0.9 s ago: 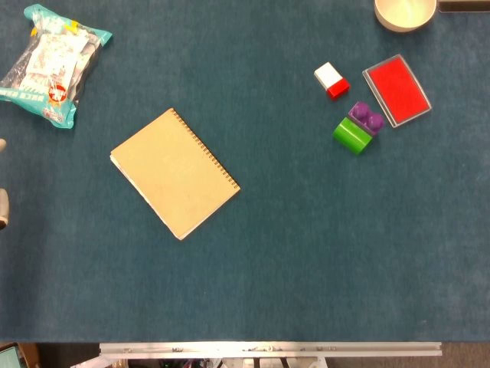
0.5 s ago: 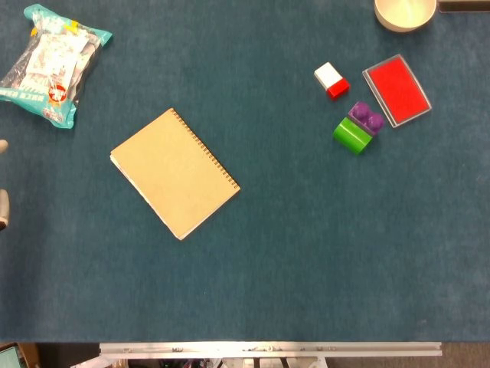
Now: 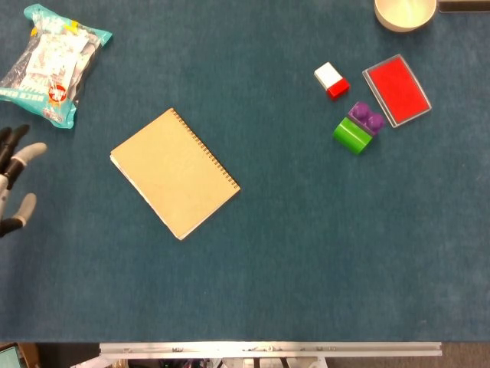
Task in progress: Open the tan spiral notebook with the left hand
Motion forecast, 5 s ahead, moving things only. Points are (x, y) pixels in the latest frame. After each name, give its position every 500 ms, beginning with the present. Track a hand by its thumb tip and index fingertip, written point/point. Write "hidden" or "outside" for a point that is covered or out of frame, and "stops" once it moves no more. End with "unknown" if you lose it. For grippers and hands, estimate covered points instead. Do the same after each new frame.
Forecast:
tan spiral notebook: (175, 173) (175, 173) (175, 173) (175, 173) (175, 173) (175, 173) (179, 171) (190, 163) (195, 159) (198, 160) (191, 162)
five-fingered robot hand: (31, 195)/(44, 146) (79, 210)/(108, 163) (107, 209)/(141, 170) (124, 206)/(162, 172) (131, 202)/(168, 167) (140, 199)/(175, 164) (147, 196)/(183, 163) (159, 187)/(190, 157) (175, 178)/(201, 161) (193, 176)/(212, 170) (188, 178)/(204, 178)

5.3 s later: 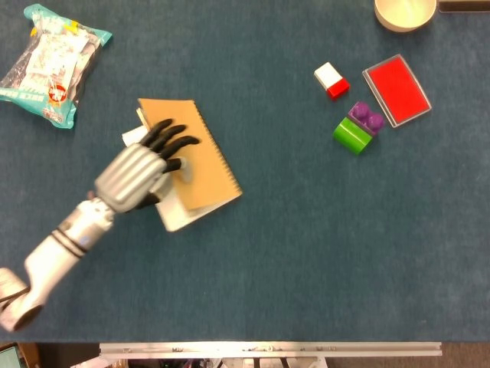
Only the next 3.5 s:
tan spiral notebook: (181, 163) (146, 166) (141, 174) (149, 184) (160, 188) (168, 192) stops
five-fingered robot hand: (170, 179)/(188, 179) (126, 183)/(140, 188) (153, 200)/(174, 196) (199, 230)/(241, 202) (208, 248)/(253, 216) (188, 245)/(228, 210) (77, 191)/(92, 141) (1, 199)/(0, 153)

